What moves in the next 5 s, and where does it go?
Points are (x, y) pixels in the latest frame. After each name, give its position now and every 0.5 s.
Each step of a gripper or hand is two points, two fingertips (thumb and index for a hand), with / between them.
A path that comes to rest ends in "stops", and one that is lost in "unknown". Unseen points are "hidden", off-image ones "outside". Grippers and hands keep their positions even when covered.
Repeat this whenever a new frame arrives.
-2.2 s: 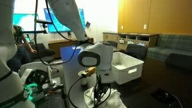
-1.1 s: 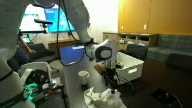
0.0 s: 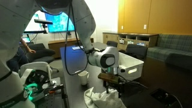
white towel: (104, 99) (104, 100) (104, 99) (108, 92) (111, 82) (110, 69) (110, 54) (113, 44) (116, 38) (120, 45) (125, 53)
green-capped marker: hidden hidden hidden hidden (114, 104) (106, 107) hidden hidden (99, 107) stops
hand on the left: outside outside outside outside (20, 18)/(23, 20) (26, 17)/(29, 19) (34, 16)/(37, 17) (39, 21)/(42, 22) (44, 28)/(46, 29) (47, 28)/(50, 29) (45, 31)/(47, 32)
gripper: (119, 97)/(108, 93) (118, 100)/(110, 97) (117, 100)/(115, 99) (120, 86)/(118, 86) (118, 69)/(117, 68) (116, 56)/(115, 56) (115, 43)/(115, 43) (117, 29)/(117, 29) (121, 25)/(120, 25) (125, 33)/(125, 33) (131, 42)/(130, 42)

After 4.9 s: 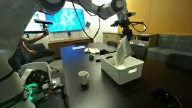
hand on the right: (33, 53)/(36, 52) (33, 53)/(36, 53) (33, 54)/(36, 54) (33, 56)/(35, 56) (32, 57)/(34, 57) stops
gripper: (130, 41)/(129, 41) (133, 44)/(129, 44) (133, 53)/(126, 52) (124, 77)/(119, 71) (107, 100)/(106, 89) outside/(96, 97) outside/(97, 97) outside/(99, 99) outside/(102, 102) outside/(104, 101) outside/(103, 104)

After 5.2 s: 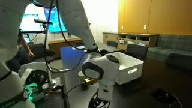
green-capped marker: hidden hidden hidden hidden hidden (107, 105) (103, 93) (97, 82) (92, 76) (89, 71) (87, 71)
hand on the left: outside outside outside outside outside outside outside outside (19, 29)/(21, 30) (24, 32)/(26, 33) (25, 36)/(27, 37)
gripper: outside/(104, 104) outside/(104, 107) outside outside outside outside (102, 91)/(102, 90) (96, 84)/(96, 82) (91, 78)/(90, 77) (89, 72)/(87, 71) (85, 73)/(84, 72)

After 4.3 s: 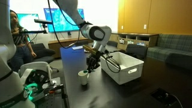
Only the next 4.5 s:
green-capped marker: (89, 71) (88, 71) (86, 71) (86, 70) (86, 69) (87, 70) (85, 72) (82, 77) stops
hand on the left: (23, 31)/(26, 32) (25, 35)/(27, 36) (26, 39)/(28, 40) outside outside outside outside outside outside outside
gripper: (89, 73)/(88, 72) (87, 72)/(85, 71) (83, 74)/(81, 72) (83, 73)/(81, 71) (84, 72)/(82, 71) (85, 74)/(83, 72) (85, 75)/(84, 74) (91, 74)/(85, 70) (98, 67)/(90, 65) (103, 66)/(95, 65)

